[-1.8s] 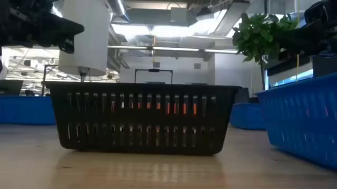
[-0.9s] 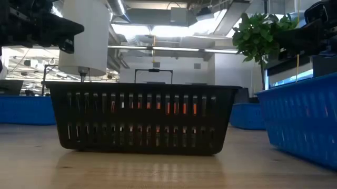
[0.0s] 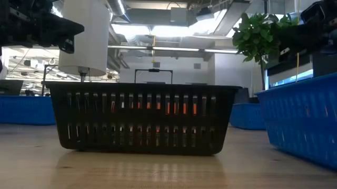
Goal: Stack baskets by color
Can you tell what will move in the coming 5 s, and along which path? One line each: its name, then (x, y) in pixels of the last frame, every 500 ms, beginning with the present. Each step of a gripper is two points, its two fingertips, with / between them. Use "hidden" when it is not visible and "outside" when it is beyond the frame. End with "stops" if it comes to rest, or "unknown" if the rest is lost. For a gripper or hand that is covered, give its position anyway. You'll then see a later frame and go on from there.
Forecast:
orange plastic basket: (172, 115) (172, 115) (172, 115) (172, 115) (172, 115) (172, 115) (172, 115) (172, 112) (176, 96) (180, 80) (182, 71)
robot's left gripper: (82, 26)/(82, 26) (82, 26)/(82, 26) (82, 26)/(82, 26) (84, 30)/(84, 30) (89, 34)/(89, 34) (98, 27)/(98, 27) (96, 25)/(96, 25) (96, 24)/(96, 24) (96, 25)/(96, 25) (97, 25)/(97, 25) (100, 25)/(100, 25)
robot's right gripper: (272, 31)/(272, 31) (265, 24)/(265, 24) (240, 28)/(240, 28) (223, 26)/(221, 31) (213, 37)/(206, 42) (200, 70)/(192, 72) (192, 95)/(183, 95) (188, 111)/(180, 109) (178, 107)/(178, 107) (163, 55)/(163, 55) (176, 58)/(176, 58)

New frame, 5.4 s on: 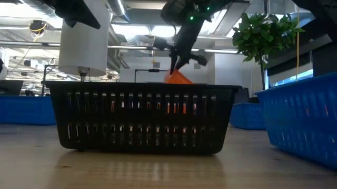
orange plastic basket: (179, 85) (181, 94) (182, 96) (184, 99) (185, 98) (185, 98) (185, 102) (184, 106) stops
robot's right gripper: (171, 72)/(171, 72) (172, 80)/(172, 80) (171, 84)/(171, 84) (175, 86)/(176, 86) (175, 86)/(176, 87) (177, 86)/(178, 86) (176, 93)/(177, 93) (175, 93)/(176, 93) (167, 61)/(167, 61) (186, 35)/(186, 35) outside

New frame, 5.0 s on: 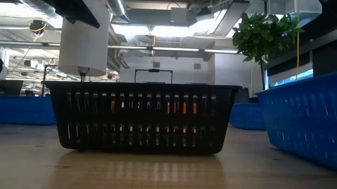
blue plastic basket: (29, 110) (29, 110) (29, 110) (29, 110) (29, 110) (29, 110) (29, 110) (30, 110) (47, 109) (86, 99) (114, 87)
robot's left gripper: (101, 23)/(101, 23) (88, 33)/(88, 33) (70, 48)/(70, 48) (67, 54)/(67, 54) (65, 55)/(66, 53) (66, 74)/(70, 72) (69, 87)/(73, 85) (71, 90)/(75, 89) (65, 106)/(68, 107) (78, 95)/(78, 95) (120, 87)/(120, 87)

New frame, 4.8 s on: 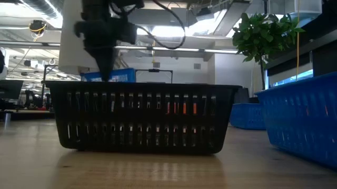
blue plastic basket: (110, 83) (121, 93) (133, 104) stops
robot's left gripper: (109, 81)/(109, 81) (127, 100)/(127, 100) (130, 104)/(130, 105) (132, 103)/(132, 103) (131, 102)/(131, 104) (129, 79)/(129, 80) (128, 36)/(128, 34) (127, 30)/(127, 28) stops
robot's right gripper: outside outside outside outside outside outside outside (259, 28)/(260, 29) (260, 60)/(260, 62) (268, 85)/(264, 87) (273, 100)/(267, 100)

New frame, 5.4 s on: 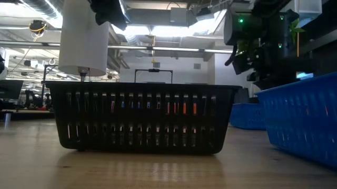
blue plastic basket: (257, 117) (250, 109) (199, 70) (174, 54) (159, 45) (160, 46) stops
robot's left gripper: (126, 28)/(126, 25) (124, 29)/(125, 27) (116, 31)/(116, 30) (117, 22)/(115, 23) (130, 9)/(127, 11) (137, 28)/(135, 29) (141, 27)/(139, 28) stops
robot's right gripper: (273, 111)/(268, 110) (237, 97)/(238, 97) (188, 51)/(188, 51) (163, 37)/(163, 37) (160, 35)/(160, 35) (167, 40)/(167, 40) (169, 41)/(169, 41) stops

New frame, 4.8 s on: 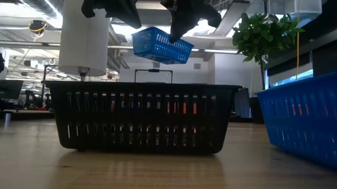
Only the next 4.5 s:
blue plastic basket: (162, 46) (162, 47) (162, 49) (161, 49) (154, 53) (140, 66) (137, 94) (136, 97) (135, 99) (134, 101)
robot's left gripper: (141, 25)/(139, 26) (142, 36)/(140, 37) (145, 44)/(143, 45) (143, 47)/(143, 47) (137, 51)/(137, 51) (134, 63)/(134, 63) (132, 87)/(132, 87) (131, 91)/(131, 91) stops
robot's right gripper: (171, 40)/(170, 40) (171, 40)/(170, 40) (172, 40)/(171, 40) (171, 40)/(171, 40) (174, 39)/(171, 37) (191, 12)/(189, 11) (194, 7)/(192, 6) stops

